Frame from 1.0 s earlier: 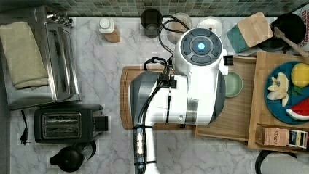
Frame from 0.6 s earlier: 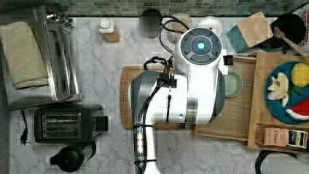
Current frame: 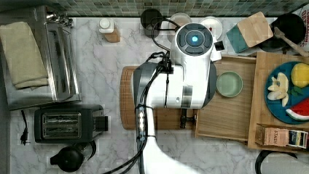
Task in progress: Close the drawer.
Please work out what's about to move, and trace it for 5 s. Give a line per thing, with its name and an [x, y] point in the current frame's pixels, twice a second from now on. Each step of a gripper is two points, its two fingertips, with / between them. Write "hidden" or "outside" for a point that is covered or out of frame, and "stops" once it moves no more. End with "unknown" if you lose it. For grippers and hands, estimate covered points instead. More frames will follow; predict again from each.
wooden drawer with black handle: [225, 97] [225, 97] [225, 97] [225, 97] [225, 97] [225, 97] [225, 97] [229, 96] [242, 98] [263, 100] [276, 100]
small green bowl: [229, 84] [229, 84] [229, 84] [229, 84] [229, 84] [229, 84] [229, 84] [232, 84] [245, 86] hidden hidden
robot gripper: [190, 73]/[192, 79] [183, 72]/[186, 77] [178, 72]/[181, 77] [178, 72]/[181, 77] [178, 74]/[181, 79] [178, 80]/[181, 85] [179, 86]/[182, 90] [189, 85]/[192, 90] [202, 86]/[205, 91] [224, 87]/[227, 92] [237, 87]/[240, 92]

